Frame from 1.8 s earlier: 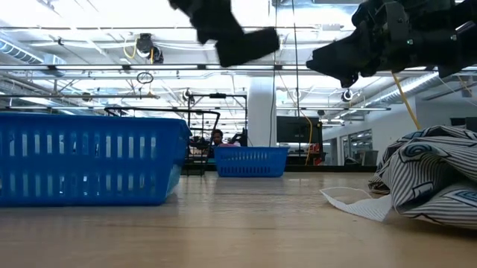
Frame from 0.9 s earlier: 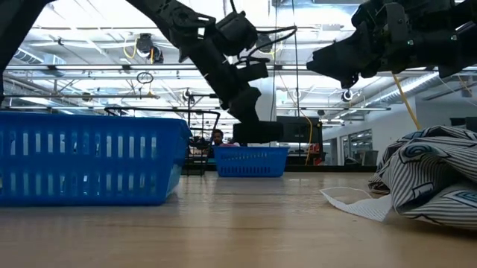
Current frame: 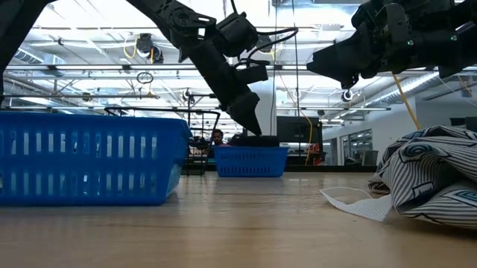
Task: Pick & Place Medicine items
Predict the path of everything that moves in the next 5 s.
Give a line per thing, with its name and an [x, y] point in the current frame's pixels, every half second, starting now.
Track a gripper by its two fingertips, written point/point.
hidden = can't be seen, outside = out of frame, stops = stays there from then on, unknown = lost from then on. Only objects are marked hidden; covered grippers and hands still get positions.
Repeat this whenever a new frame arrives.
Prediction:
striped patterned cloth: [435, 177] [435, 177] [435, 177] [435, 177] [416, 190] [417, 192] [412, 190] [413, 185] [406, 162] [367, 182] [326, 147]
robot's left gripper: [257, 130]/[261, 134] [257, 105]/[261, 108] [247, 44]/[251, 38] [242, 80]/[246, 76] [240, 84]/[244, 80] [243, 81]/[247, 77] [245, 79]/[249, 74] [245, 77]/[250, 73] [245, 77]/[251, 72] [259, 57]/[262, 42] [288, 63]/[291, 29]
robot's right gripper: [312, 57]/[308, 65] [312, 57]/[308, 65] [317, 62]/[312, 75] outside outside outside outside outside [454, 160]/[448, 166] [396, 125]/[391, 126] [361, 89]/[358, 89]

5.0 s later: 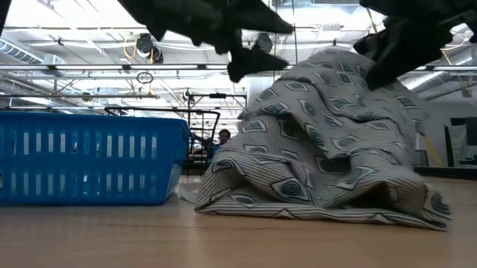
striped patterned cloth: [326, 147] [308, 139] [289, 130] [275, 123] [242, 62] [197, 38] [174, 82] [173, 123] [174, 142] [174, 141] [167, 133]
robot's left gripper: [288, 63]/[291, 29] [305, 78]/[305, 37] [306, 84]/[311, 47] [306, 82]/[311, 53] [278, 27]/[278, 21] [206, 2]/outside [179, 66]/[181, 63] [186, 111]/[188, 108] [186, 123]/[191, 117] [184, 123]/[192, 114] [178, 111]/[186, 102]
robot's right gripper: [361, 89]/[358, 89] [347, 83]/[344, 82] [326, 69]/[324, 69] [322, 60]/[320, 60] [322, 34]/[317, 37] outside/[330, 7] [331, 20]/[325, 26] [330, 24]/[324, 29] stops

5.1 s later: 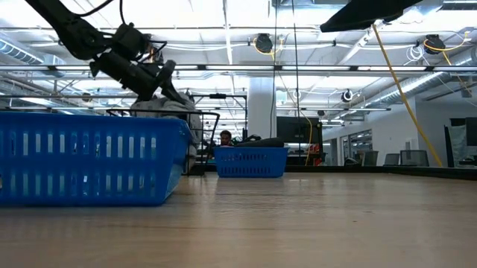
striped patterned cloth: [165, 131] [164, 132] [162, 139] [161, 144] stops
robot's left gripper: [178, 112]/[186, 103] [178, 114]/[186, 106] [172, 118]/[186, 107] [156, 69]/[168, 54] [115, 59]/[124, 42] [130, 75]/[126, 52] [128, 79]/[128, 63] [123, 86]/[127, 74] [121, 93]/[125, 82] stops
robot's right gripper: [330, 24]/[324, 29] [330, 24]/[324, 29] [330, 24]/[324, 29] [330, 24]/[324, 29] [330, 23]/[324, 30] [333, 34]/[331, 42] [358, 48]/[353, 58] [365, 65]/[359, 73] [370, 69]/[363, 77] stops

